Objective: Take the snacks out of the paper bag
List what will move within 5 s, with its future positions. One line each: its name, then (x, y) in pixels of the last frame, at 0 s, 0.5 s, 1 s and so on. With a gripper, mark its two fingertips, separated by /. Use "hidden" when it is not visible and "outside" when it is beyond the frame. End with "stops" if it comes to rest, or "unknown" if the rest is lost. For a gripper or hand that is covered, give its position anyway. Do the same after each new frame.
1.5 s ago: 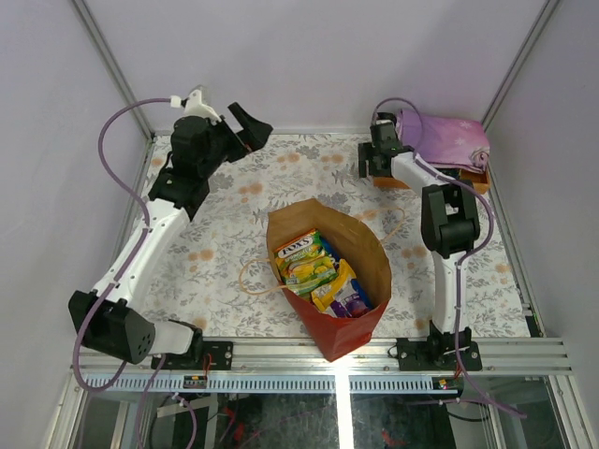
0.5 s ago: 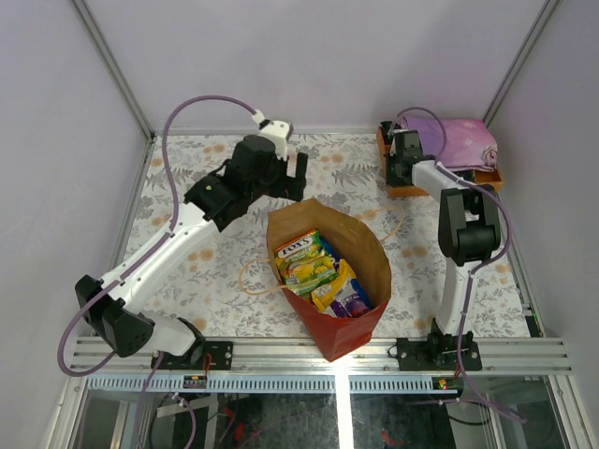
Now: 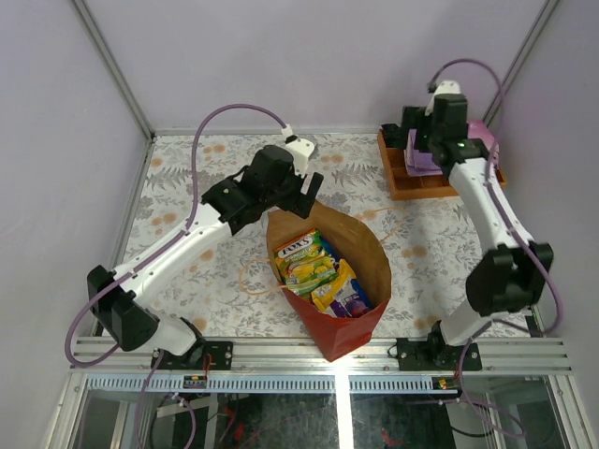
red paper bag: (329, 277) (321, 248) (313, 218) (301, 189) (292, 174) (289, 173) (290, 169) (291, 164) (297, 142) (297, 167) (295, 193)
green candy packet: (306, 263) (299, 238) (292, 213) (283, 187) (278, 172) (277, 172) (277, 170) (276, 168) (280, 151) (280, 171) (278, 192)
blue and white chip bag: (337, 267) hidden hidden hidden hidden hidden hidden hidden hidden (301, 164) hidden
purple candy packet: (347, 298) (341, 266) (334, 233) (325, 200) (315, 181) (315, 180) (316, 176) (316, 172) (321, 151) (324, 166) (317, 184)
orange snack packet: (298, 257) (291, 233) (284, 208) (276, 182) (269, 169) (269, 169) hidden hidden (271, 147) (269, 167) hidden
yellow candy packet: (334, 285) (328, 254) (322, 222) (314, 190) (306, 171) (306, 171) (304, 167) (303, 163) (308, 146) (310, 164) (313, 198)
left gripper: (294, 163)/(319, 174) (282, 154)/(300, 161) (270, 145)/(280, 148) (256, 133)/(260, 134) (239, 120)/(247, 121) (222, 95)/(245, 91) (232, 112)/(246, 110) (242, 130)/(248, 130) (250, 119)/(254, 119) (243, 165)/(247, 167) (232, 195)/(246, 190)
right gripper: (402, 147)/(423, 151) (392, 166)/(413, 169) (381, 185)/(403, 187) (362, 184)/(385, 185) (335, 142)/(357, 142) (329, 156)/(348, 156) (330, 152)/(343, 151) (332, 147)/(338, 147) (336, 129)/(341, 129) (346, 159)/(351, 160) (335, 220)/(351, 221)

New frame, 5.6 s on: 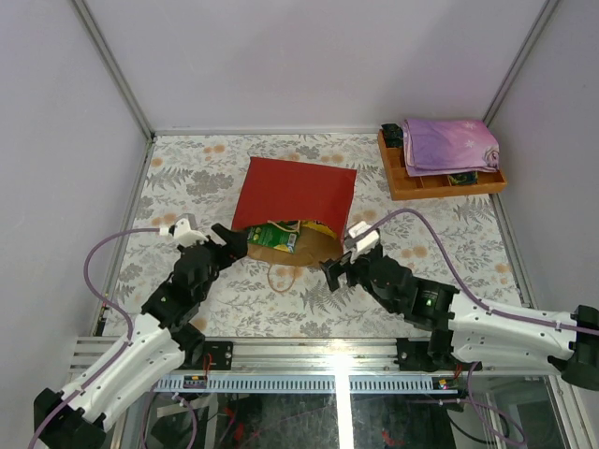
red paper bag: (294, 211) (294, 211) (293, 211) (296, 194) (302, 173) (305, 168) (303, 171) (304, 172) (304, 172) stops
green candy packet: (274, 234) (268, 234) hidden hidden hidden hidden (257, 190) hidden hidden (244, 224) (217, 196)
left gripper: (214, 226)/(241, 242) (223, 245)/(250, 263) (243, 242)/(263, 257) (255, 211)/(267, 224) (253, 177)/(263, 192) (244, 175)/(258, 194) (242, 185)/(262, 205) (264, 191)/(275, 207) (265, 196)/(269, 203) (239, 219)/(241, 223) (212, 191)/(211, 195)
right gripper: (332, 289)/(354, 283) (274, 266)/(298, 271) (267, 234)/(279, 231) (265, 185)/(272, 184) (260, 153)/(266, 152) (260, 149)/(265, 148) (263, 153)/(268, 151) (265, 155)/(270, 153) (266, 154)/(271, 152) stops

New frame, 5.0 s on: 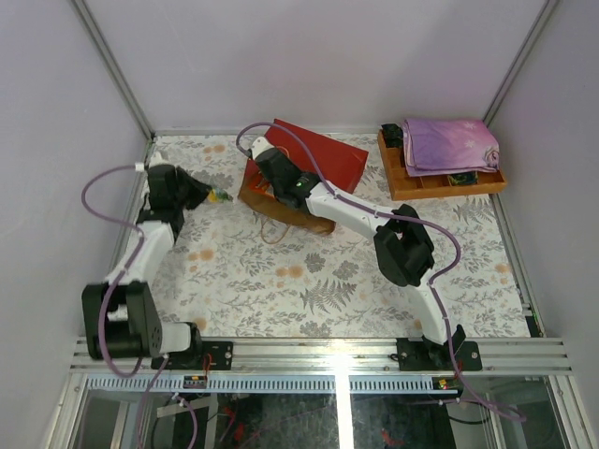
green candy packet: (214, 194) (187, 156) (183, 160) stops
blue and white chip bag: hidden hidden hidden hidden hidden (283, 183) hidden hidden (284, 202) (262, 188) (213, 185)
purple candy packet: hidden hidden hidden hidden hidden (303, 202) (305, 203) (307, 207) (306, 227) (303, 239) (302, 239)
orange snack packet: (270, 187) (270, 188) (270, 188) (270, 188) (272, 191) (277, 195) hidden hidden hidden (279, 202) (279, 202)
left gripper: (210, 188)/(209, 193) (185, 152)/(184, 156) (181, 168)/(178, 179) (178, 165)/(194, 177) (201, 177)/(235, 189) (254, 190)/(282, 207) (271, 174)/(292, 189) (279, 172)/(296, 185) (281, 165)/(289, 171) (244, 165)/(248, 170) (198, 171)/(201, 175)
right gripper: (269, 152)/(273, 150) (269, 152)/(273, 151) (269, 152)/(273, 151) (269, 152)/(273, 151) (269, 151)/(274, 149) (271, 147)/(276, 145) (275, 146)/(279, 144) (284, 148)/(288, 146) stops

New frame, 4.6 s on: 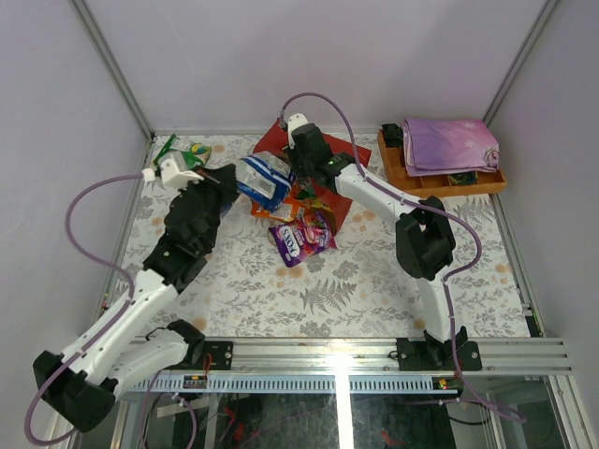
blue and white chip bag: (255, 183) (197, 186) (200, 207) (207, 215) (201, 219) (191, 225) (184, 229) (181, 231) (181, 217) (180, 207) (180, 208)
left gripper: (231, 166)/(235, 172) (185, 172)/(189, 177) (185, 201)/(186, 206) (181, 181)/(185, 190) (171, 176)/(178, 186) (160, 176)/(166, 186) (157, 178)/(164, 188) (195, 202)/(205, 215) (204, 188)/(215, 197) (205, 176)/(216, 186) (184, 189)/(193, 199)

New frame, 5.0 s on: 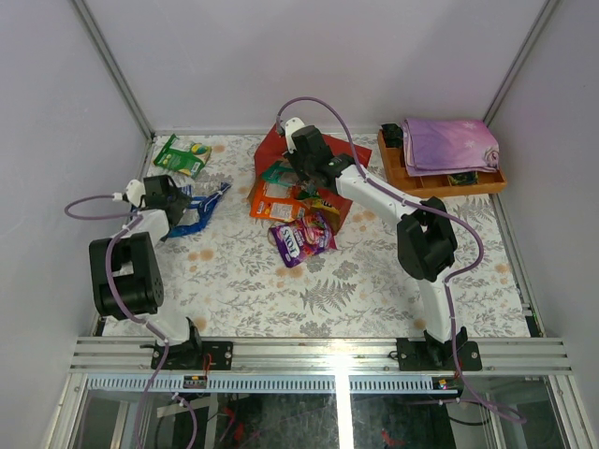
red paper bag: (310, 179) (310, 179) (310, 179) (311, 180) (311, 180) (311, 180) (311, 180) (310, 182) (298, 185) (300, 184) (308, 181)
blue and white chip bag: (180, 209) (181, 207) (184, 206) (183, 196) (179, 189) stops
purple candy packet: (302, 239) (302, 239) (304, 242) (307, 244) (307, 244) (307, 244) (309, 244) (306, 248) (278, 248) (267, 250) (265, 253)
orange snack packet: (279, 202) (279, 202) (281, 204) (283, 206) (283, 206) (283, 206) (283, 206) (281, 207) (265, 205) (269, 205) (281, 206)
yellow candy packet: (321, 205) (321, 205) (323, 205) (325, 206) (326, 206) (326, 206) (326, 206) (323, 209) (303, 213) (307, 211) (322, 206)
left gripper: (183, 190)/(191, 200) (208, 197)/(222, 215) (197, 191)/(209, 206) (180, 176)/(189, 186) (211, 173)/(225, 194) (243, 194)/(265, 220) (261, 216)/(290, 237) (278, 237)/(288, 245) (257, 241)/(259, 245) (237, 237)/(246, 245) (221, 231)/(240, 245)
right gripper: (285, 153)/(290, 152) (285, 153)/(290, 152) (287, 154)/(292, 152) (288, 154)/(293, 152) (288, 154)/(293, 152) (288, 154)/(293, 152) (289, 154)/(294, 152) (289, 155)/(294, 153) (287, 154)/(292, 152) (293, 151)/(297, 149) (301, 148)/(306, 146)

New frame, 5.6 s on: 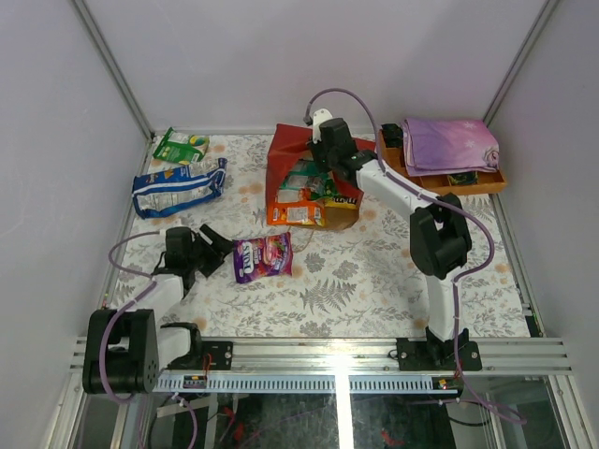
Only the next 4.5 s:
purple candy packet: (262, 257) (262, 257) (212, 243) (176, 249) (157, 250) stops
left gripper: (203, 225)/(233, 246) (237, 254)/(240, 258) (191, 253)/(193, 257) (172, 257)/(174, 262) (149, 250)/(153, 257) (142, 219)/(156, 232) (228, 180)/(247, 206) (260, 179)/(274, 209) (267, 198)/(275, 216) (271, 214)/(274, 220)

